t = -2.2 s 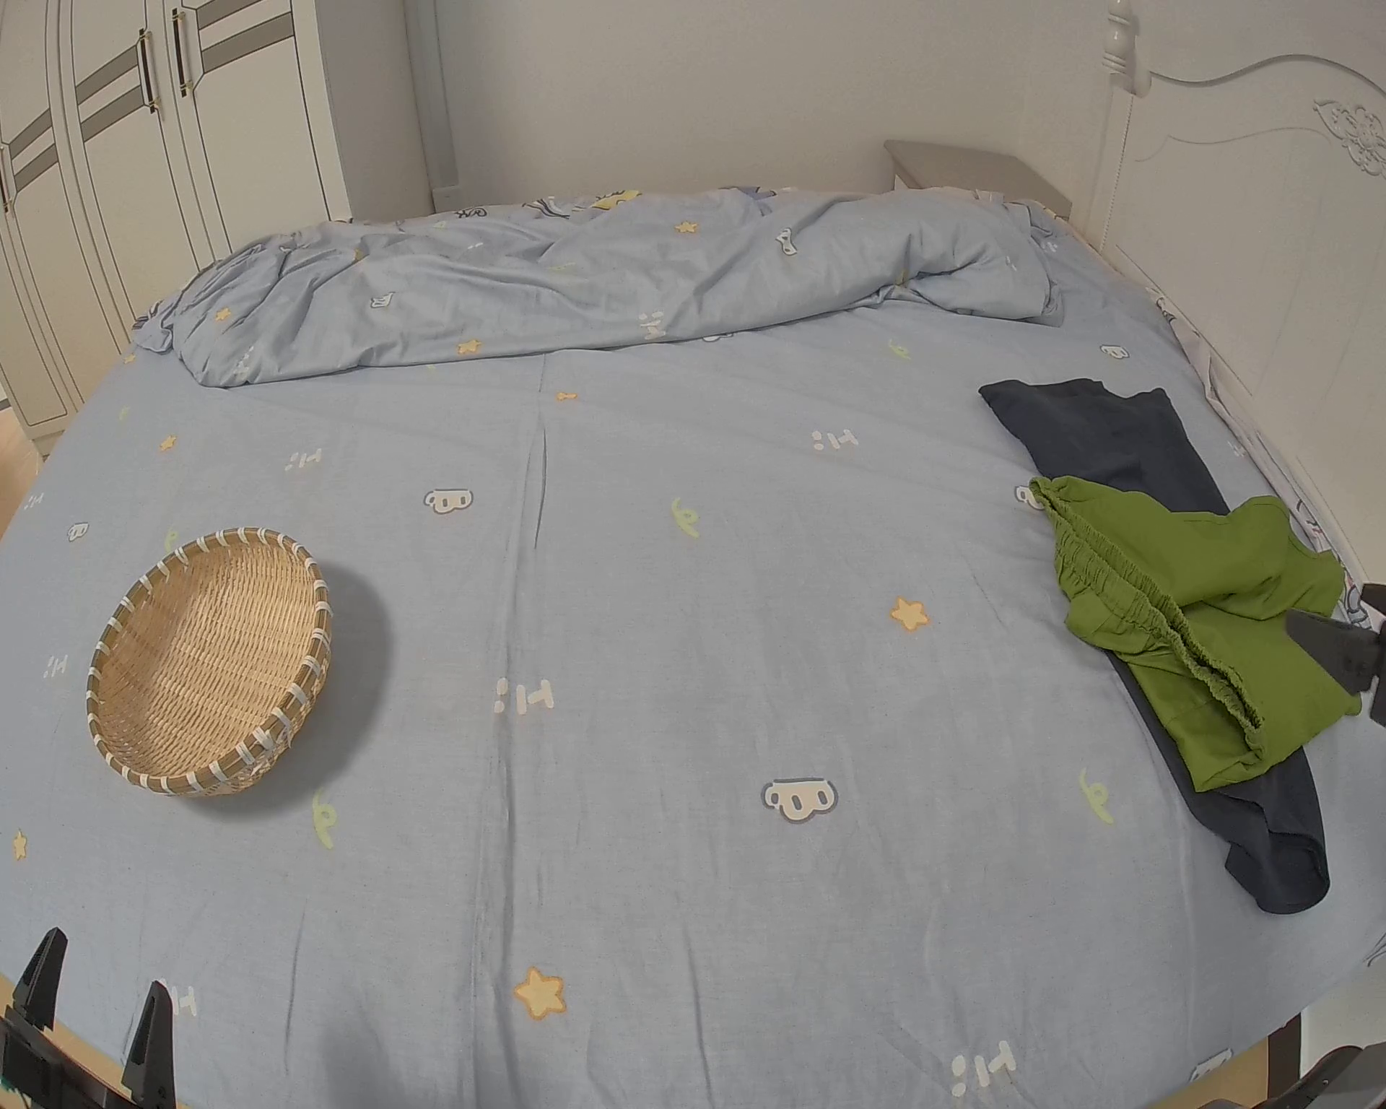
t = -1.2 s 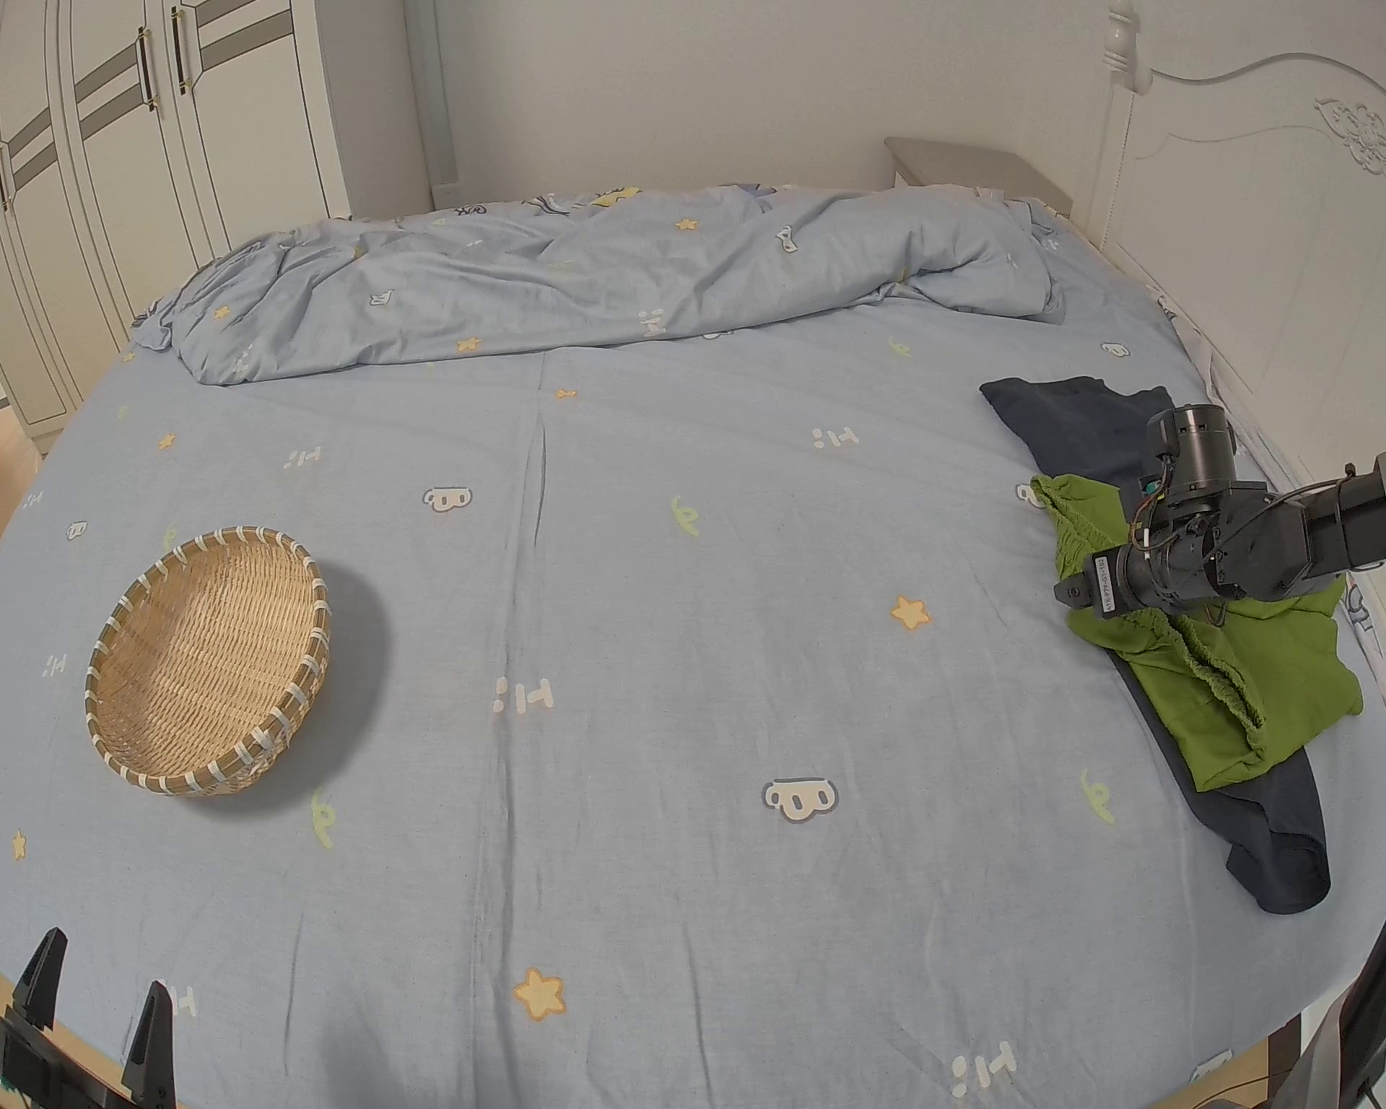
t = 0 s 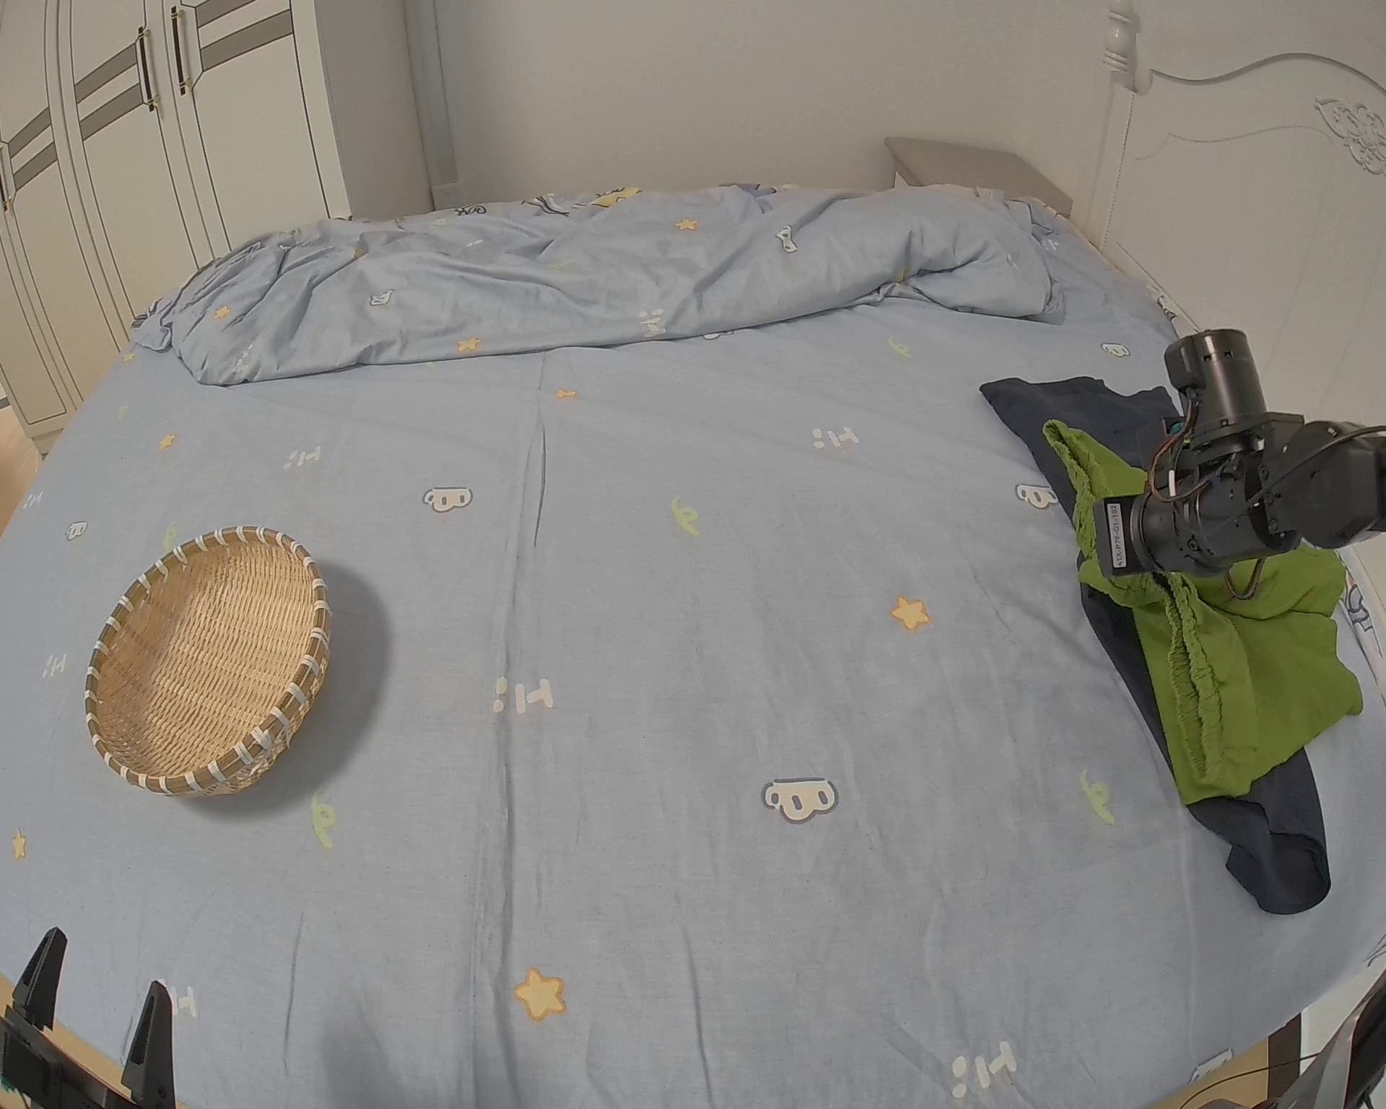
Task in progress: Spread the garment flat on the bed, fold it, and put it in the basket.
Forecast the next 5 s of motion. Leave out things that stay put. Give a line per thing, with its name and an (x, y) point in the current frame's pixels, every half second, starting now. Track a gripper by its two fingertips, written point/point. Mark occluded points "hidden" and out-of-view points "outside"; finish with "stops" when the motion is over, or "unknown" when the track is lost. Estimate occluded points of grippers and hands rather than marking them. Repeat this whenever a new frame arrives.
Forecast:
green shorts: (1217, 619) (1148, 676) (1037, 715) (834, 769) (797, 784) (775, 819) stops
robot's left gripper: (61, 927)/(160, 982) (61, 927)/(160, 982) (61, 927)/(160, 982) (61, 927)/(160, 982) (61, 927)/(160, 982) (61, 927)/(160, 982) (60, 924)/(161, 983) (20, 839)/(75, 941) (247, 791)/(298, 851) (418, 830)/(477, 859) (476, 880)/(534, 910)
robot's right gripper: (1100, 546)/(1110, 545) (1046, 574)/(1058, 572) (878, 539)/(894, 538) (630, 545)/(653, 543) (572, 603)/(606, 597) (569, 689)/(712, 652) (821, 661)/(943, 644) (932, 656)/(1038, 646) (1007, 640)/(1101, 643) (1078, 605)/(1161, 622) (1098, 597)/(1176, 619)

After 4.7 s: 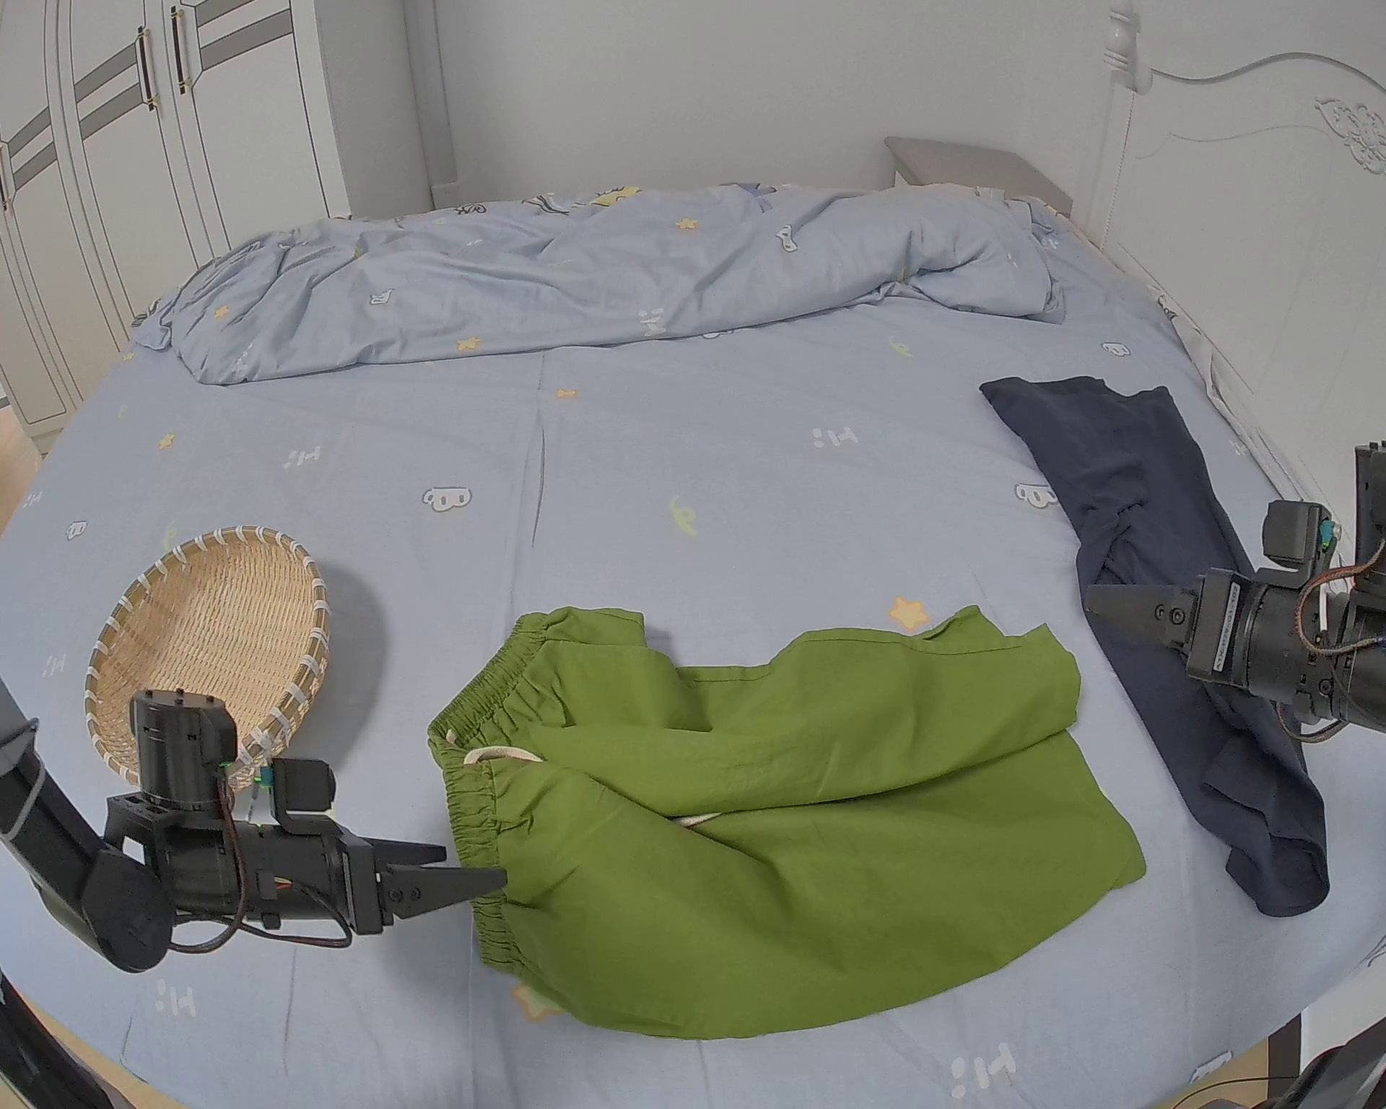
green shorts: (775, 819) (775, 819) (775, 819) (767, 824) (760, 829) (746, 831) (731, 833) (716, 836) stops
robot's left gripper: (442, 843)/(500, 872) (491, 873)/(549, 904) (525, 902)/(578, 939) (519, 951)/(556, 997) (510, 976)/(513, 981) (420, 953)/(424, 954) (370, 947)/(373, 947) (366, 946)/(370, 945) (376, 954)/(380, 953) stops
robot's right gripper: (1091, 598)/(1171, 618) (1098, 599)/(1176, 621) (1095, 603)/(1174, 624) (1096, 602)/(1175, 623) (1095, 605)/(1174, 625) (1075, 705)/(1154, 717) (1073, 866)/(1132, 871) (1038, 939)/(1085, 945) (1015, 943)/(1058, 951) (1020, 937)/(1054, 947) (1055, 941)/(1058, 943)

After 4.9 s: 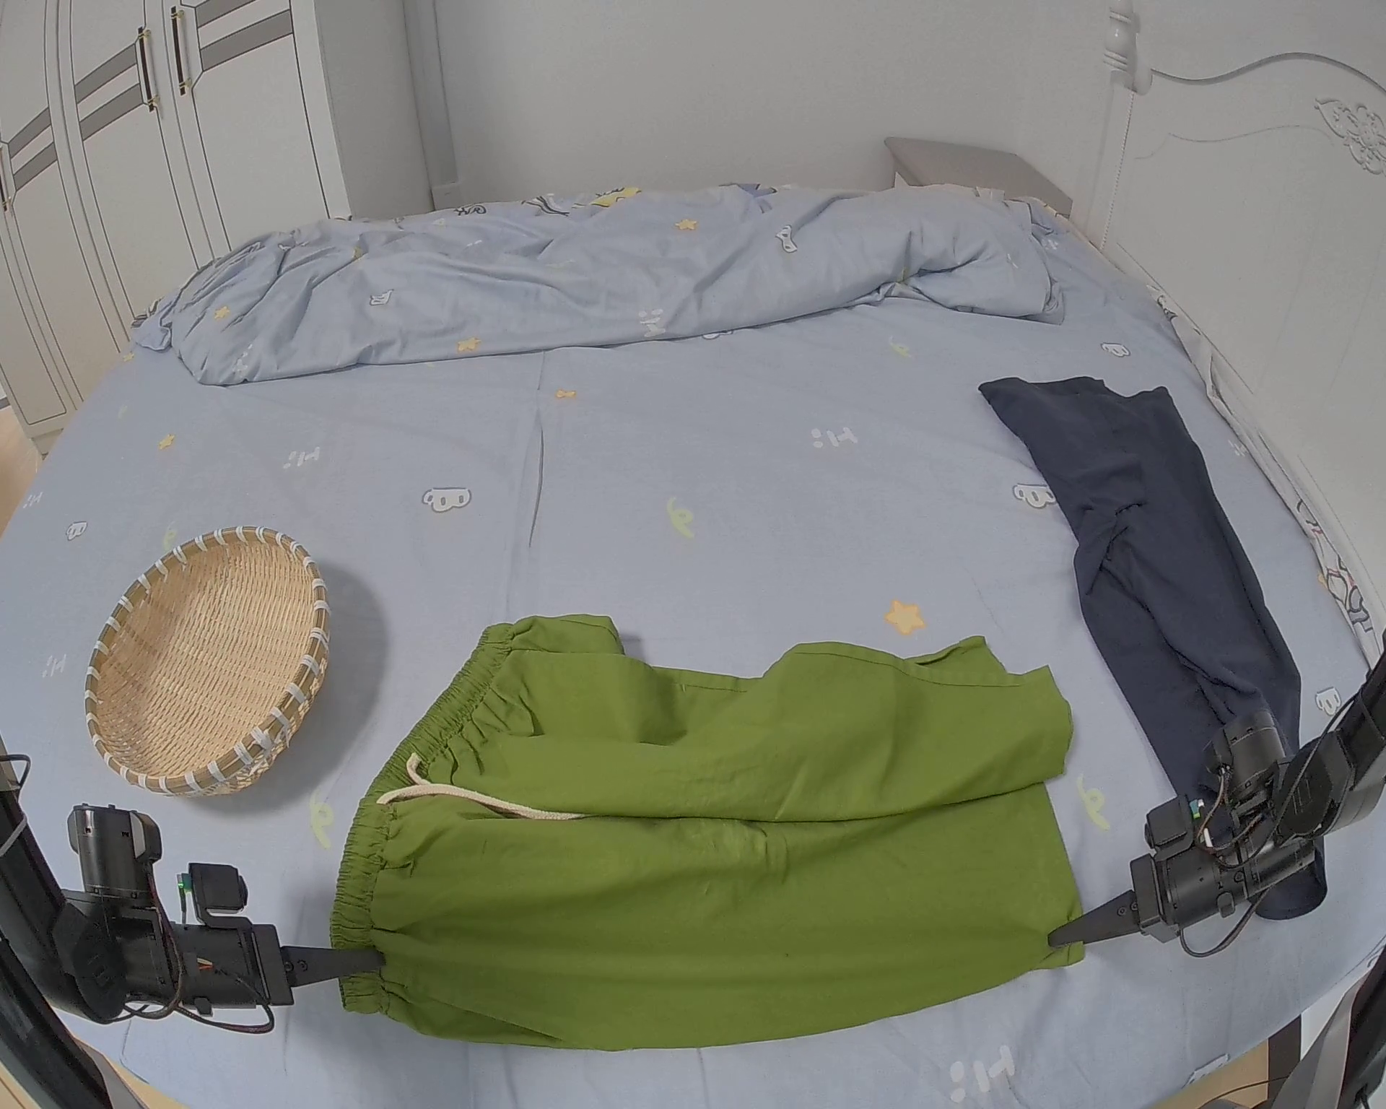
green shorts: (715, 836) (714, 853) (713, 870) (713, 885) stops
robot's left gripper: (374, 954)/(378, 954) (371, 974)/(375, 973) (352, 996)/(358, 996) (355, 1004)/(360, 1003) (343, 1016)/(384, 1009) (299, 974)/(352, 969) (301, 732)/(365, 713) (408, 599)/(475, 564) (457, 656)/(524, 626) (481, 669)/(512, 656) (473, 650)/(481, 647)
robot's right gripper: (1054, 940)/(1057, 941) (1077, 949)/(1080, 949) (1094, 994)/(1098, 992) (1073, 1014)/(1077, 1012) (1041, 1043)/(1094, 1027) (1069, 970)/(1124, 956) (1112, 728)/(1163, 729) (1080, 666)/(1134, 674) (1064, 679)/(1119, 688) stops

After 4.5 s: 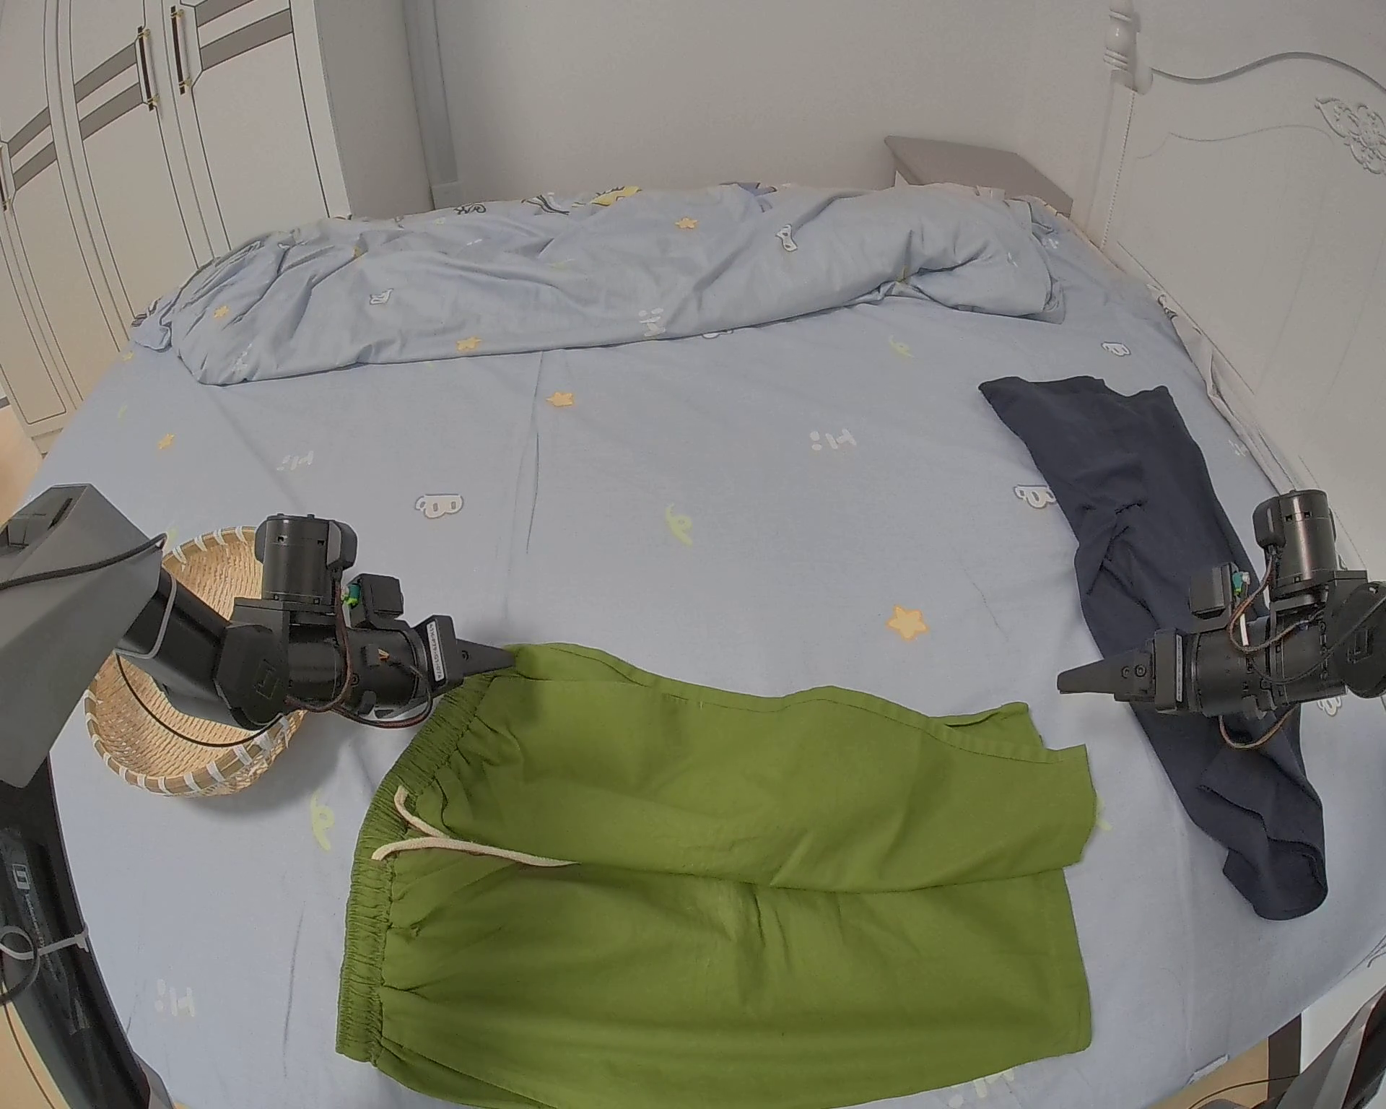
green shorts: (717, 890) (713, 884) (709, 878) (708, 877) (708, 863) (708, 838) (710, 816) (711, 808) (707, 803) (706, 785) (702, 777)
robot's left gripper: (481, 669)/(512, 656) (473, 650)/(481, 647) (461, 641)/(469, 637) (459, 639)/(467, 635) (454, 641)/(462, 637) (413, 601)/(420, 597) (387, 567)/(395, 563) (383, 564)/(391, 560) (368, 559)/(376, 555) (367, 546)/(374, 542) (360, 530)/(367, 526)
robot's right gripper: (1061, 684)/(1116, 693) (1062, 688)/(1117, 698) (1048, 753)/(1104, 763) (1011, 738)/(1060, 749) (1052, 733)/(1057, 734) (1058, 659)/(1064, 659) (1114, 596)/(1118, 594) (1115, 568)/(1119, 568) (1018, 500)/(1025, 500) (967, 445)/(974, 446) (929, 442)/(936, 442)

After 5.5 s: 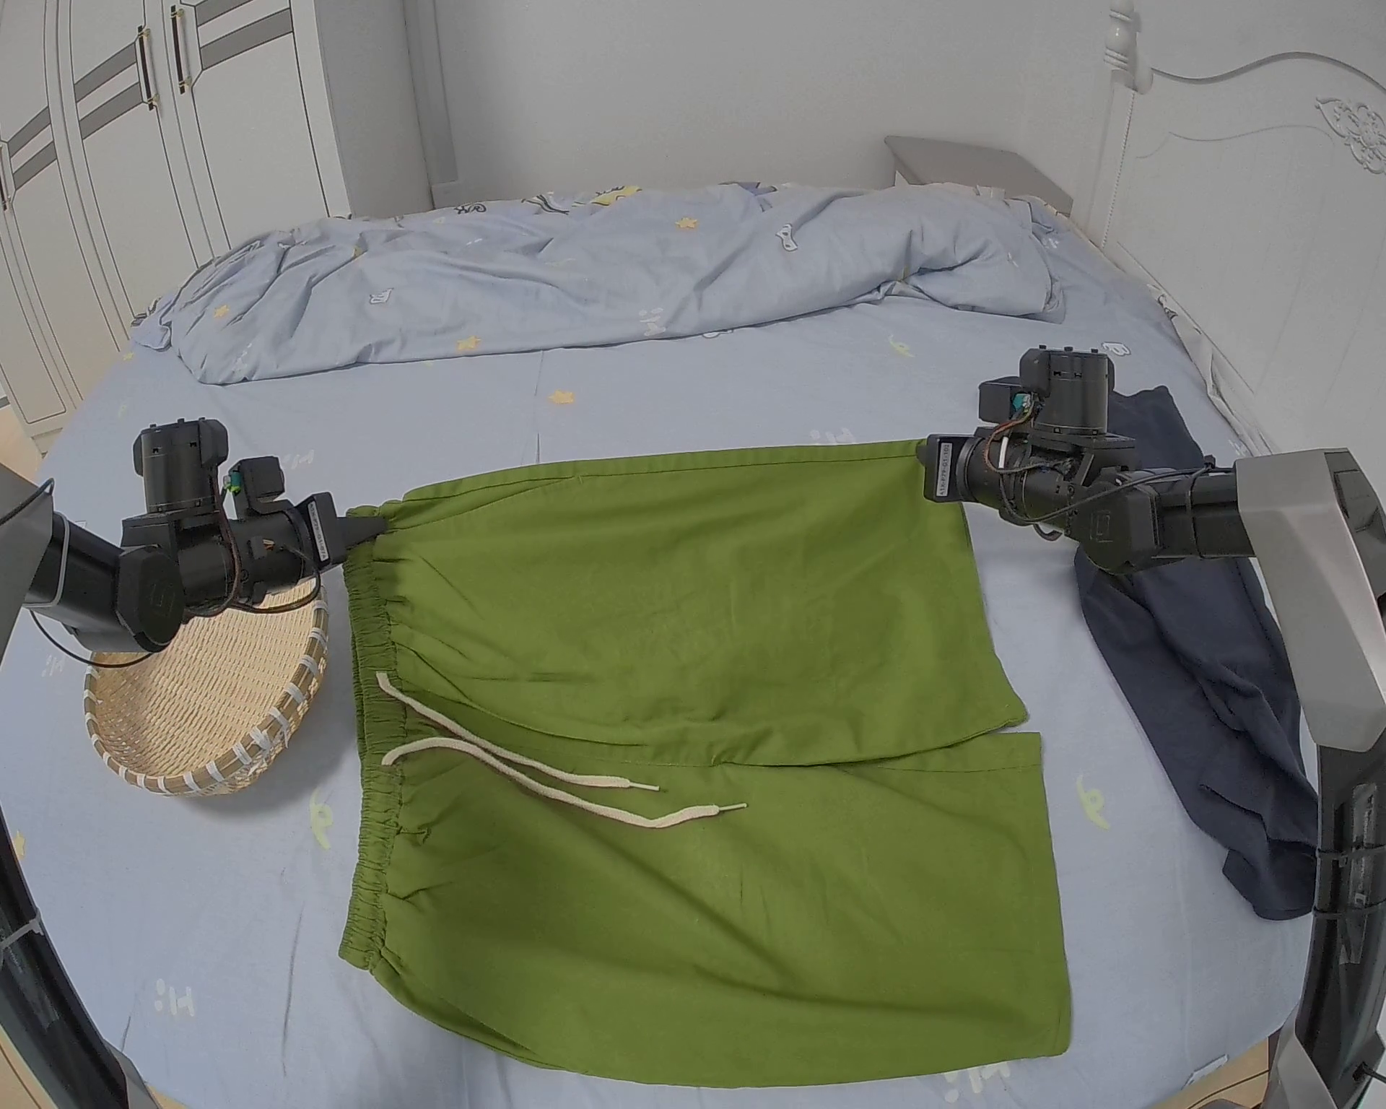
robot's left gripper: (372, 524)/(379, 520) (380, 531)/(392, 525) (362, 536)/(428, 513) (328, 606)/(396, 575) (317, 895)/(386, 873) (327, 962)/(383, 935) (360, 943)/(414, 920) (377, 943)/(388, 937) (342, 948)/(348, 946) stops
robot's right gripper: (926, 451)/(932, 451) (906, 460)/(930, 460) (887, 452)/(968, 459) (939, 536)/(1022, 551) (1002, 718)/(1088, 728) (1034, 716)/(1119, 725) (1045, 701)/(1129, 712) (1048, 700)/(1132, 711) (1052, 751)/(1135, 756) (1041, 997)/(1112, 968) (1015, 1062)/(1079, 1019)

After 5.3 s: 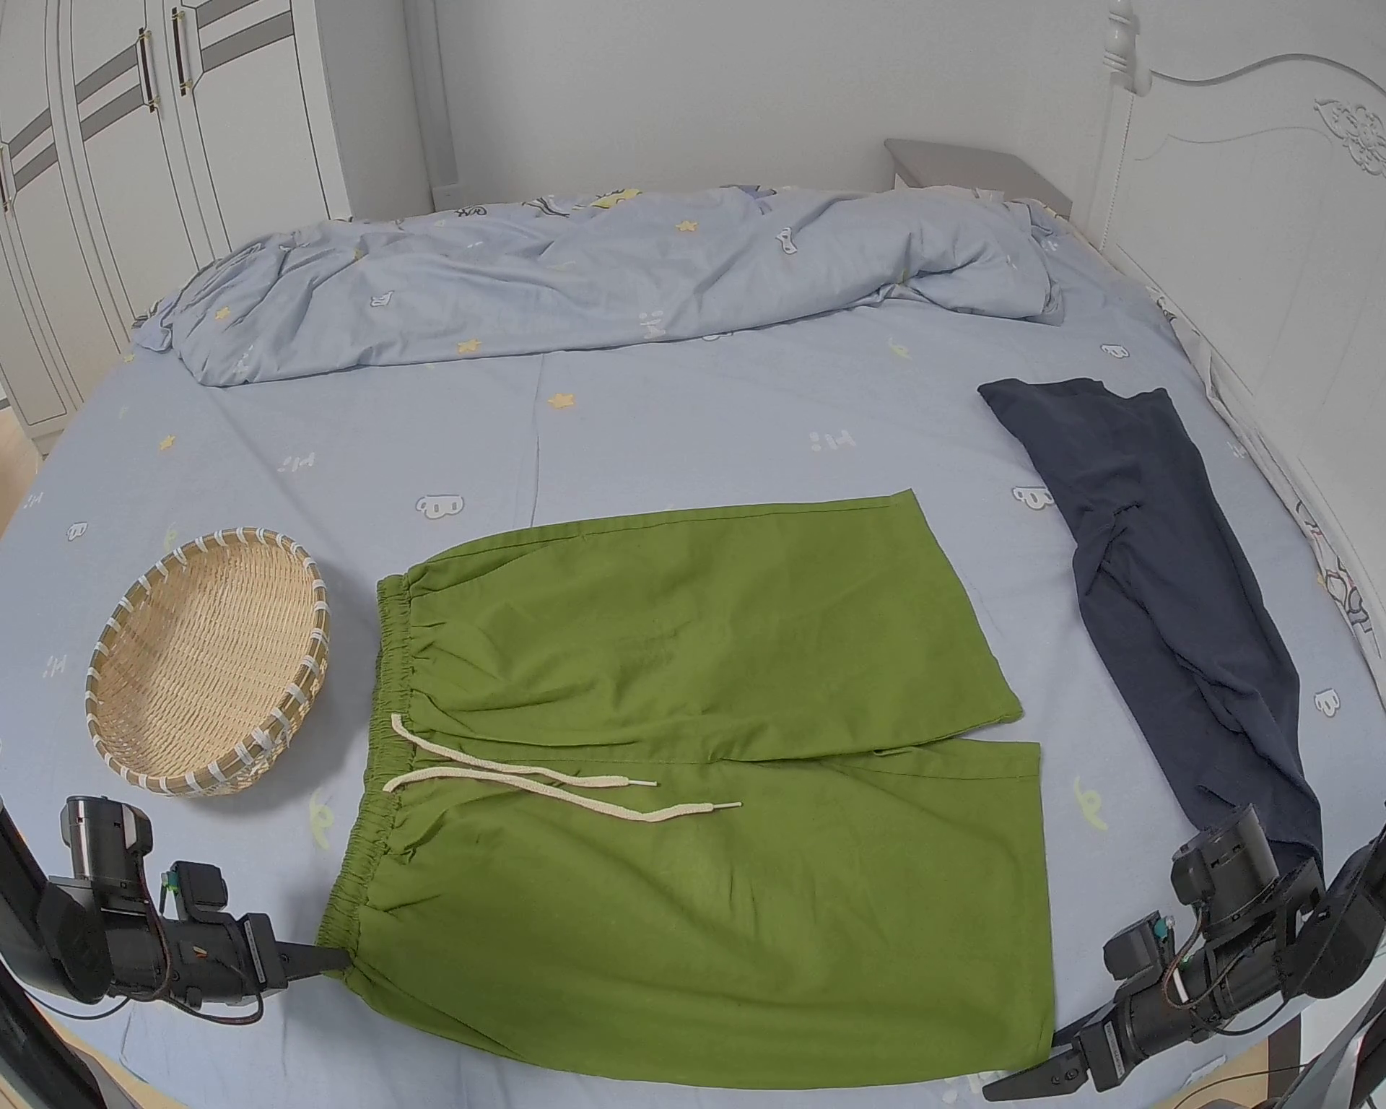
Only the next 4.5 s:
green shorts: (697, 795) (697, 795) (697, 795) (698, 798) (699, 802) (699, 756) (698, 685) (694, 632) stops
robot's left gripper: (339, 955)/(344, 953) (339, 955)/(344, 953) (339, 955)/(344, 953) (337, 955)/(343, 952) (337, 956)/(342, 954) (315, 893)/(320, 890) (273, 711)/(278, 705) (274, 630)/(281, 624) (316, 586)/(323, 580) (338, 569)/(345, 564)
robot's right gripper: (988, 1091)/(1052, 1042) (979, 1095)/(1043, 1046) (977, 1089)/(1035, 1043) (1011, 1070)/(1016, 1066) (1035, 1088)/(1039, 1084) (1038, 997)/(1044, 993) (1022, 701)/(1029, 699) (1012, 474)/(1019, 475) (1004, 471)/(1011, 472) (994, 482)/(1001, 484)

